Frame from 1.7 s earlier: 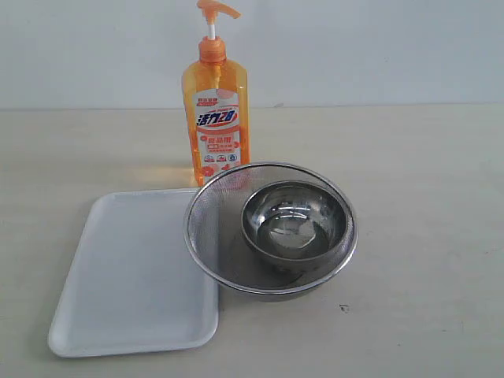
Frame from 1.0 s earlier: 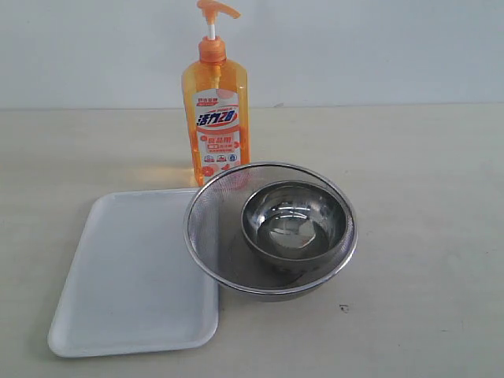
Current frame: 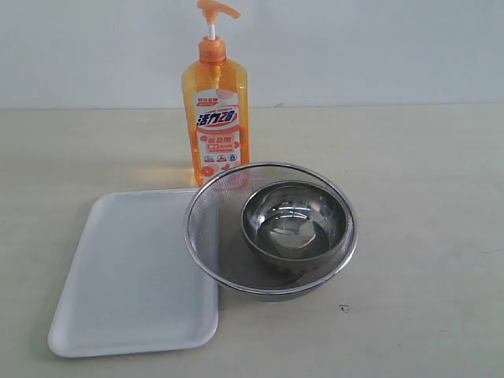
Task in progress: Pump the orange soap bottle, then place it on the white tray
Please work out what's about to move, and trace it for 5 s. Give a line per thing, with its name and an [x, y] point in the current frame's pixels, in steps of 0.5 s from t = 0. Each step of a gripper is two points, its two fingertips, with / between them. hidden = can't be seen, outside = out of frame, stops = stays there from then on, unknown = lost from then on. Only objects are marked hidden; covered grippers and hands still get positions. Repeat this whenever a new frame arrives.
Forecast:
robot's right gripper: outside outside outside outside outside outside outside outside outside outside [498, 62]/[498, 62]

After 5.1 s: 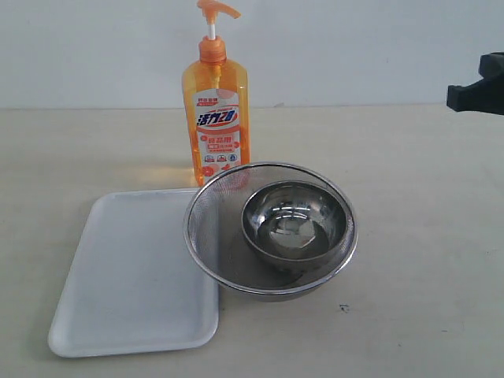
robot's right gripper: [484, 64]/[484, 64] [454, 74]/[454, 74] [444, 58]/[444, 58] [402, 85]/[402, 85] [382, 96]/[382, 96] [335, 105]/[352, 85] [334, 102]/[353, 81] [333, 106]/[353, 76] [301, 105]/[321, 67] [300, 96]/[310, 83] [297, 82]/[323, 60]

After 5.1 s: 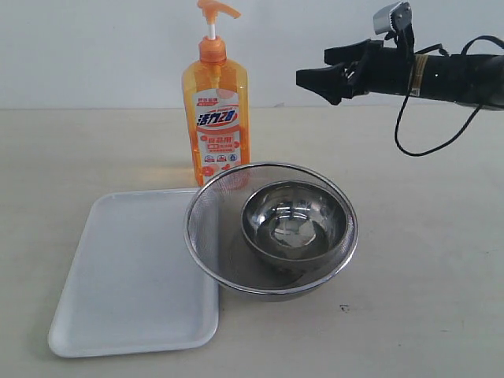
robot's right gripper: [298, 77]/[324, 56] [299, 70]/[326, 51] [297, 91]/[322, 63] [259, 118]/[278, 81] [242, 132]/[256, 93] [234, 116]/[252, 93] [231, 126]/[250, 96] [231, 125]/[249, 96] [231, 125]/[249, 96] [231, 125]/[250, 96] [234, 126]/[255, 95]

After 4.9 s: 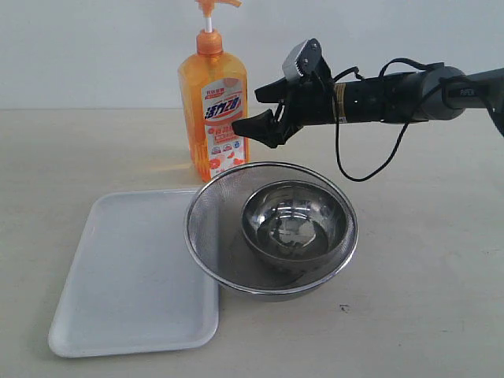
robot's left gripper: outside outside outside outside [65, 68]/[69, 68] [118, 75]/[121, 76] [160, 86]/[163, 87] [175, 89]/[177, 90] [189, 87]/[191, 87] [192, 89]/[194, 89] [189, 97]/[192, 97]
robot's right gripper: [234, 126]/[254, 95] [234, 126]/[255, 95] [237, 123]/[252, 98] [241, 121]/[258, 99] [280, 95]/[298, 78] [287, 84]/[294, 79] [259, 82]/[260, 82] [252, 76]/[252, 76] [247, 87]/[247, 87] [248, 99]/[248, 99] [255, 87]/[255, 87]

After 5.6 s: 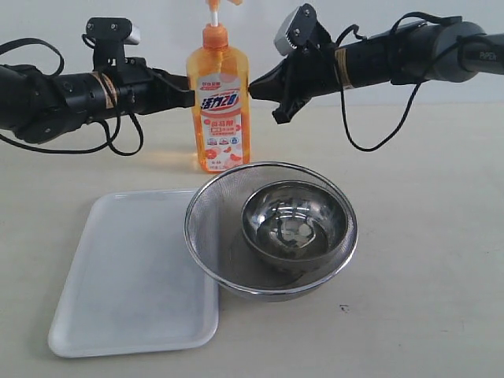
orange soap pump bottle: [219, 98] [218, 100] [222, 102] [225, 102] [225, 102] [226, 103] [227, 106] [229, 106] [231, 106] [234, 105] [236, 104]
robot's left gripper: [191, 84]/[193, 84] [191, 89]/[194, 90] [194, 93]/[197, 93] [194, 93]/[197, 94] [194, 93]/[197, 94] [196, 91]/[198, 92] [199, 90]/[201, 90] [200, 89]/[202, 89] [203, 87]/[205, 88] [211, 92]/[213, 93] [212, 94]/[214, 95]
robot's right gripper: [248, 91]/[248, 91] [242, 99]/[242, 99] [271, 68]/[272, 67] [272, 76]/[291, 66] [265, 132]/[270, 95] [246, 128]/[260, 91] [226, 131]/[234, 102] [225, 129]/[235, 103] stops

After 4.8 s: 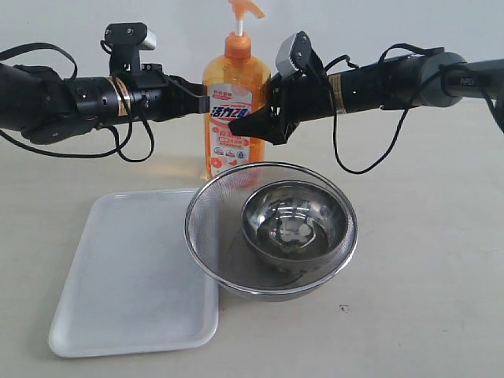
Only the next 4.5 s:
orange soap pump bottle: [235, 105] [237, 104] [244, 103] [244, 101] [251, 94] [266, 80] [282, 64] [298, 51] [318, 48] [348, 43]
robot's left gripper: [211, 94]/[213, 95] [212, 94]/[214, 95] [218, 95]/[220, 95] [214, 101]/[216, 102] [214, 100]/[216, 100] [203, 85]/[205, 86] [188, 89]/[190, 90] [161, 67]/[164, 68] outside/[119, 1] outside
robot's right gripper: [228, 127]/[239, 103] [228, 126]/[239, 103] [225, 125]/[237, 103] [225, 122]/[239, 101] [235, 110]/[250, 85] [235, 89]/[252, 64] [250, 74]/[267, 47] [274, 55]/[291, 29] [293, 50]/[310, 26] [327, 43]/[345, 22]

